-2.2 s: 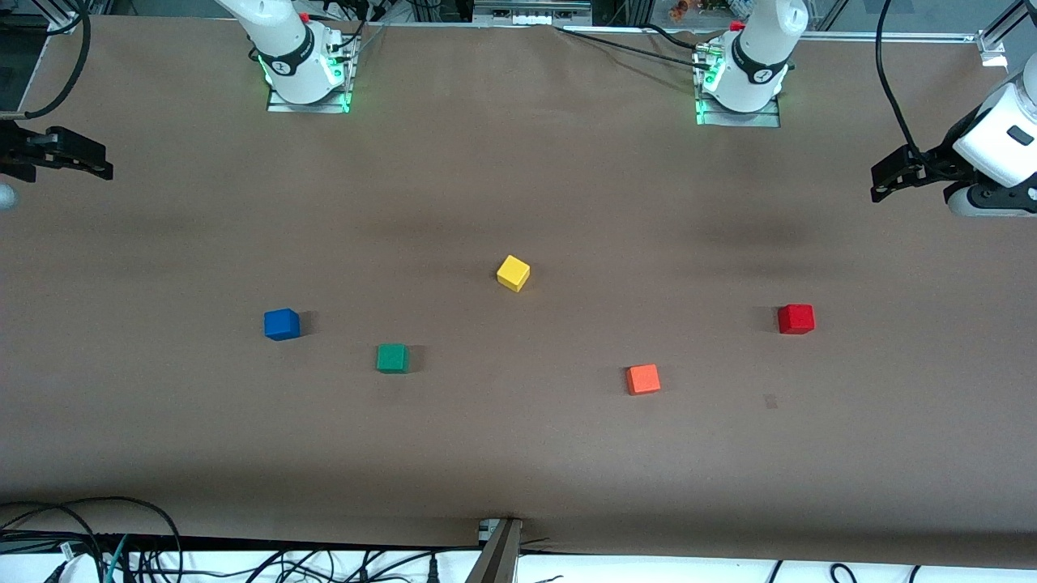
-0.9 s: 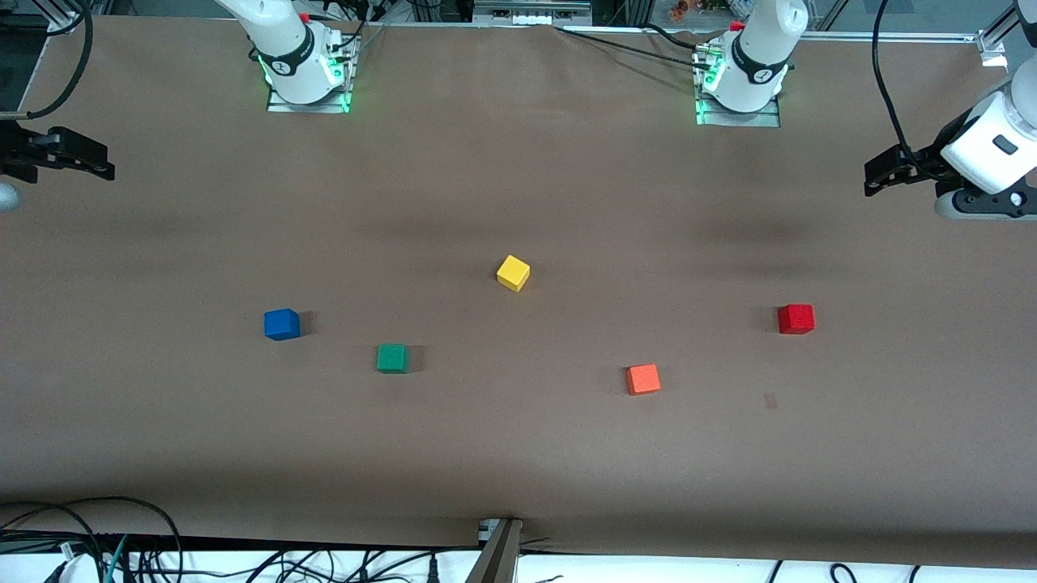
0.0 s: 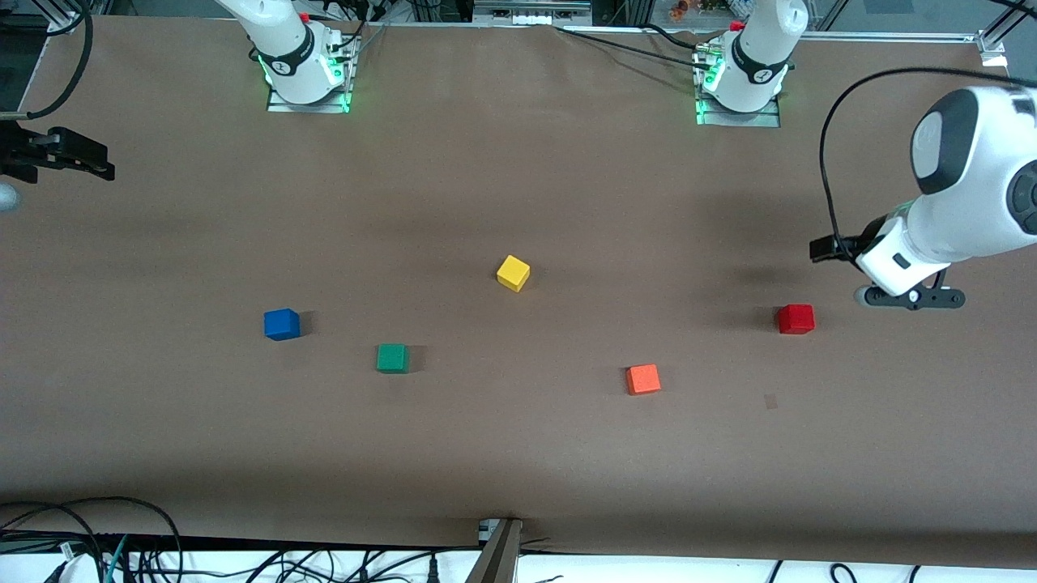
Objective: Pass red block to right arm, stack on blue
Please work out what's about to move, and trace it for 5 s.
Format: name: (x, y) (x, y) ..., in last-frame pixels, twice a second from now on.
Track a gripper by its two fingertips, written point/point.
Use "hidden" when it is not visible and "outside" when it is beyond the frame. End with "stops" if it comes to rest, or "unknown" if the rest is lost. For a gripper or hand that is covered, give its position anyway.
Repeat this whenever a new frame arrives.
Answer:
red block: (796, 319) (796, 319) (796, 319) (796, 319) (796, 319) (797, 320) (793, 315) (749, 306) (682, 298) (610, 290) (567, 287)
robot's left gripper: (815, 255)/(870, 256) (817, 297)/(867, 296) (794, 313)/(839, 311) (777, 319)/(819, 318) (770, 314)/(805, 314) (778, 316)/(802, 316) (782, 308)/(808, 309) (731, 292)/(753, 298) (663, 281)/(677, 298) (593, 268)/(597, 294) (553, 265)/(556, 296)
robot's right gripper: (39, 176)/(110, 174) (38, 176)/(109, 174) (37, 176)/(108, 174) (37, 176)/(108, 174) (38, 177)/(108, 175) (56, 185)/(124, 181) (99, 199)/(162, 191) (215, 216)/(265, 198) (308, 240)/(340, 221) (379, 255)/(401, 245) (422, 253)/(444, 254)

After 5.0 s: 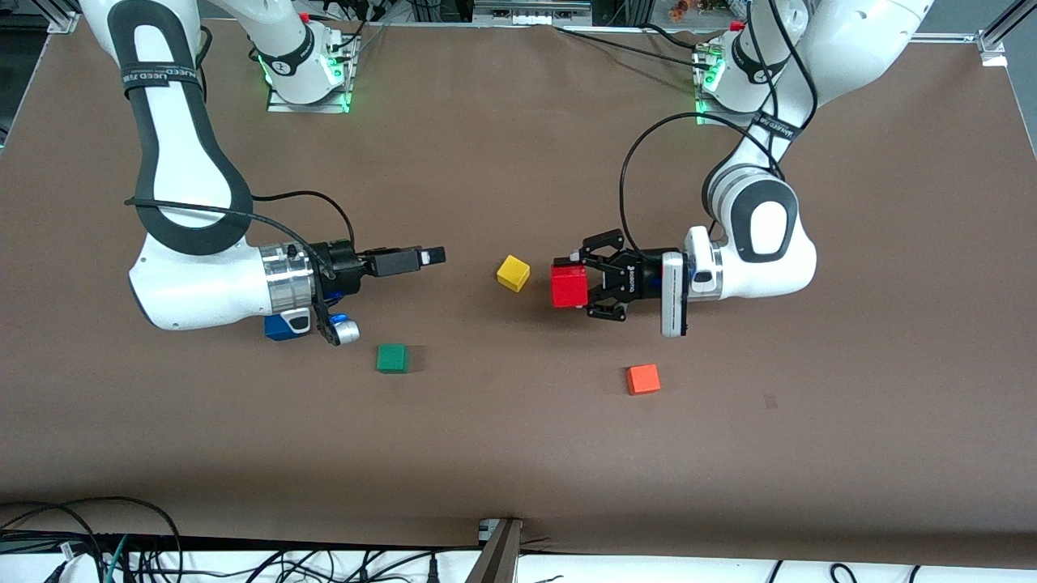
red block: (569, 287) (523, 282) (496, 270) (496, 270) (496, 271) (496, 272) (499, 274) (502, 275) (455, 286) (407, 296) (339, 303)
robot's left gripper: (554, 265)/(557, 295) (485, 255)/(487, 289) (481, 258)/(484, 292) (480, 258)/(483, 291) (479, 258)/(483, 292) (479, 258)/(482, 292) (479, 257)/(482, 292) (487, 245)/(492, 302) (502, 255)/(508, 314) (554, 267)/(560, 327) (620, 258)/(624, 313)
robot's right gripper: (422, 253)/(443, 254) (468, 258)/(487, 269) (471, 261)/(488, 273) (470, 267)/(487, 277) (471, 269)/(487, 279) (477, 266)/(494, 275) (490, 267)/(502, 271) (492, 267)/(502, 271) (473, 279)/(484, 283) (411, 299)/(426, 299) (318, 306)/(340, 299)

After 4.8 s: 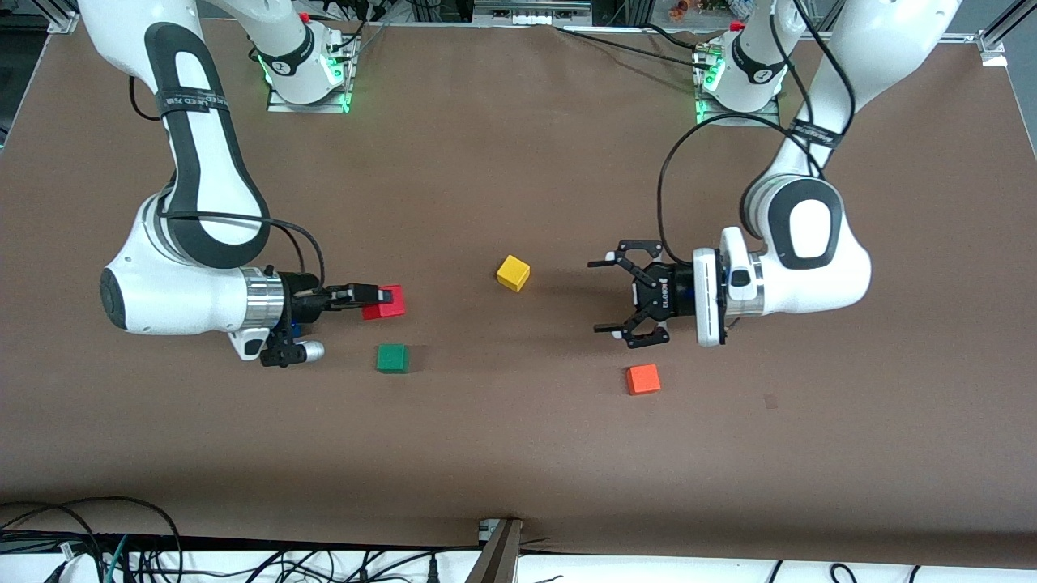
red block: (382, 301) (295, 306) (254, 317) (258, 319) (268, 317) stops
robot's left gripper: (590, 267)/(595, 325) (667, 247)/(674, 298) (704, 239)/(728, 283) (763, 231)/(809, 267) (825, 225)/(891, 252) (902, 198)/(974, 212) (873, 191)/(945, 205) (873, 193)/(944, 207) (869, 193)/(940, 207) stops
robot's right gripper: (367, 301)/(386, 297) (274, 307)/(299, 300) (236, 316)/(263, 310) (242, 321)/(269, 315) (251, 320)/(277, 314) (254, 318)/(280, 312) (254, 317)/(280, 312) (245, 319)/(285, 310) (216, 309)/(264, 298) (144, 272)/(200, 262) (126, 244)/(188, 238)

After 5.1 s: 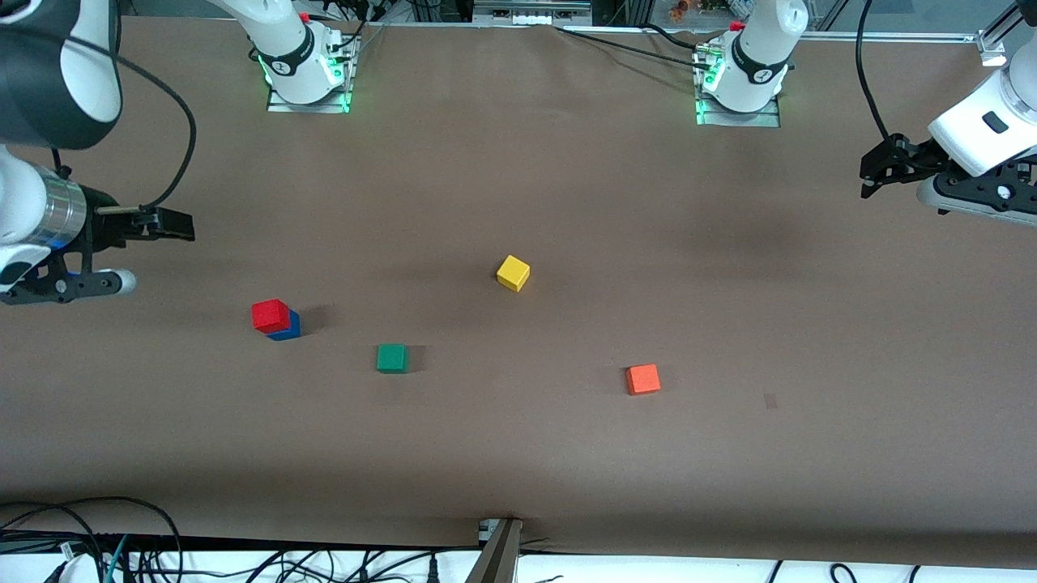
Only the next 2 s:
robot's right gripper: (126, 239)/(189, 234) (103, 178)/(166, 176) (90, 152)/(157, 148) stops

